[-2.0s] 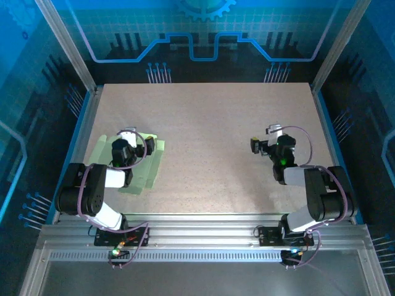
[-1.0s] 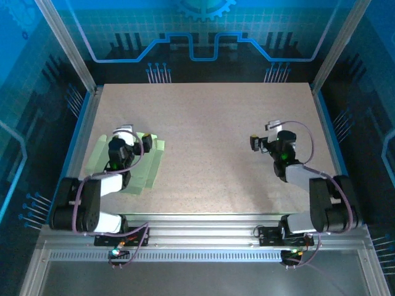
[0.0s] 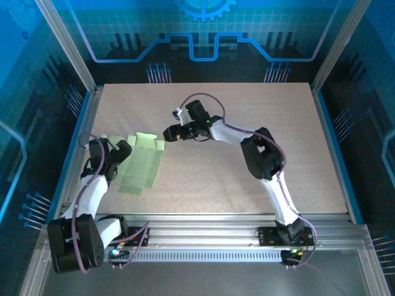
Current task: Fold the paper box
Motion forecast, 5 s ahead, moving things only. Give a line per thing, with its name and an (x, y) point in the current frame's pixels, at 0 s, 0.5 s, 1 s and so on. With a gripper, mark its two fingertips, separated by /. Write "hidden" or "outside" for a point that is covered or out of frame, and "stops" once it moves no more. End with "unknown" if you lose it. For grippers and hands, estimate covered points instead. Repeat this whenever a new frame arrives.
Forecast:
light green paper box: (127, 162) (127, 162) (135, 157) (175, 143) (204, 141) (208, 141) (209, 141) (208, 140) (207, 136) (209, 135) (213, 145)
robot's left gripper: (109, 161)/(124, 146) (111, 161)/(126, 148) (113, 161)/(129, 148) (127, 150)/(144, 140) (147, 136)/(165, 128) (157, 135)/(173, 127) (179, 126)/(193, 126) (188, 129)/(201, 129) (192, 134)/(200, 133) (192, 128)/(205, 127) (195, 132)/(201, 131)
robot's right gripper: (164, 138)/(174, 136) (160, 144)/(164, 143) (166, 148)/(166, 148) (213, 141)/(213, 141) (237, 154)/(237, 154) (237, 149)/(240, 151) (237, 156)/(247, 164) (225, 153)/(232, 162) (220, 147)/(224, 151) (230, 145)/(230, 145) (238, 151)/(240, 152)

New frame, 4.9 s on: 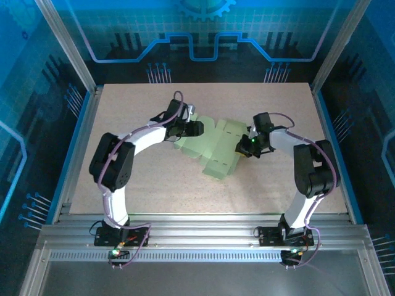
robot's left gripper: (192, 130)/(201, 129) (199, 137)/(202, 137) (201, 137)/(203, 137) stops
robot's right gripper: (236, 152)/(237, 152) (235, 146)/(241, 150) (225, 144)/(235, 148) (244, 148)/(255, 154) (253, 154)/(253, 155) (241, 148)/(241, 148) (238, 149)/(240, 150) (234, 149)/(235, 150) (230, 150)/(234, 151) (239, 148)/(246, 153) (239, 146)/(244, 150)

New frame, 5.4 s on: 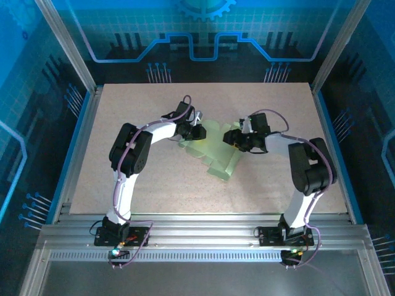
robot's right gripper: (223, 140)/(230, 144) (220, 143)/(230, 148) (223, 144)/(233, 149) (250, 149)/(256, 155) (255, 152)/(258, 156) (243, 153)/(246, 156) (242, 153)/(246, 158) (235, 151)/(239, 155) (232, 147)/(236, 151) (233, 142)/(237, 146) (237, 132)/(237, 132)

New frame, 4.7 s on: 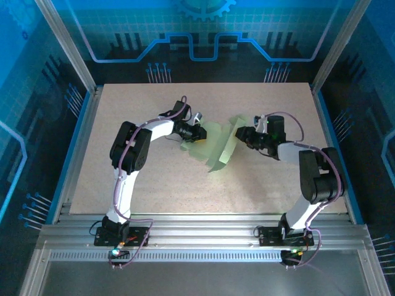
light green paper box: (215, 142) (216, 142) (217, 147) (215, 150) (215, 149) (227, 128) (222, 122) (220, 118) (216, 118) (213, 121) (210, 125)
robot's left gripper: (204, 140)/(206, 139) (204, 140)/(206, 139) (204, 140)/(206, 139) (203, 140)/(205, 139) (201, 138)/(212, 135) (180, 126)/(195, 123) (187, 136)/(194, 130) (201, 129)/(204, 126) (204, 129)/(206, 127) (204, 128)/(205, 128) (202, 136)/(202, 136)
robot's right gripper: (234, 133)/(238, 137) (239, 133)/(239, 133) (233, 147)/(237, 151) (230, 156)/(231, 157) (231, 153)/(231, 153) (239, 137)/(239, 137) (238, 131)/(238, 131) (235, 128)/(235, 128) (233, 128)/(233, 128) (231, 127)/(231, 127) (227, 134)/(227, 135)

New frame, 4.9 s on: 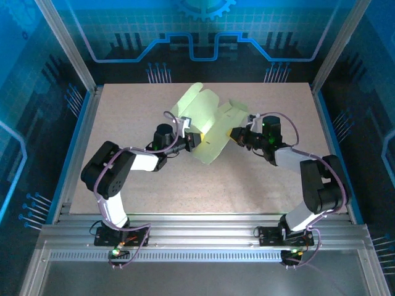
light green paper box: (210, 123) (211, 132) (211, 137) (210, 139) stops
robot's left gripper: (202, 135)/(202, 135) (201, 145)/(201, 145) (201, 150)/(201, 150) (199, 148)/(200, 149) stops
robot's right gripper: (228, 133)/(228, 134) (223, 140)/(223, 140) (222, 145)/(222, 145) (230, 140)/(240, 146) (229, 128)/(237, 126) (228, 139)/(238, 139) (232, 141)/(237, 141) (232, 144)/(234, 143) (231, 147)/(234, 145) (230, 136)/(234, 134) (235, 143)/(243, 141)

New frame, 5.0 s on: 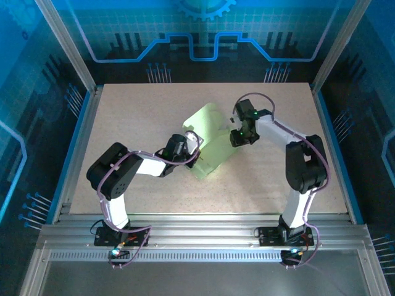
robot's right gripper: (235, 143)/(243, 141) (238, 143)/(242, 142) (236, 141)/(236, 141) (230, 142)/(230, 142) (228, 144)/(228, 144) (228, 143)/(228, 143) (228, 143)/(228, 143) (227, 144)/(227, 144) (223, 138)/(227, 130) (223, 136)/(226, 128) (225, 137)/(227, 132)

